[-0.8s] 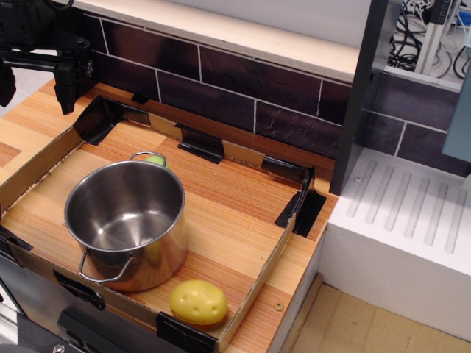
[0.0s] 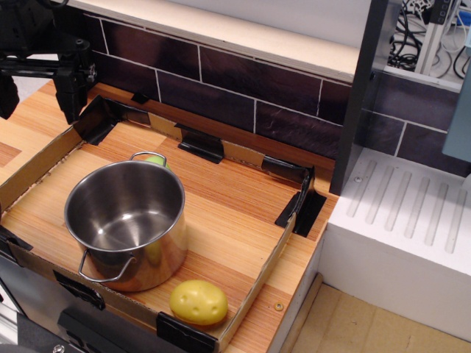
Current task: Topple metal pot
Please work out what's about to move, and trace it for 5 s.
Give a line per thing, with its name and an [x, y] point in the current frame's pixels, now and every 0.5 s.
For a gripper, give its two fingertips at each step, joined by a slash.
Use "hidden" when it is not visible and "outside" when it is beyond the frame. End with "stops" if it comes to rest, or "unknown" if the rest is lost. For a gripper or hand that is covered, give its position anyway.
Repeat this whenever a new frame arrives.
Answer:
metal pot: [128, 224] [128, 224] [128, 224] [128, 224] [128, 224] [132, 222] [128, 217] [84, 189] [87, 181] [109, 188] [125, 197]
black robot gripper: [5, 118]/[72, 123] [16, 165]/[86, 174] [35, 189]/[100, 203] [48, 201]/[109, 221] [57, 198]/[106, 218] [68, 197]/[95, 209] [67, 194]/[79, 199] [24, 158]/[37, 163] [35, 151]/[49, 157] [67, 158]/[81, 167] [94, 174]/[108, 185]

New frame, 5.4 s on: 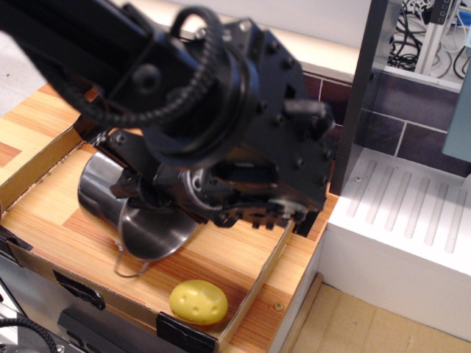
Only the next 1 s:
metal pot: [138, 204] [159, 197] [189, 184]
black robot gripper: [114, 189]/[128, 200] [85, 173]/[138, 208] [40, 112]/[122, 146]

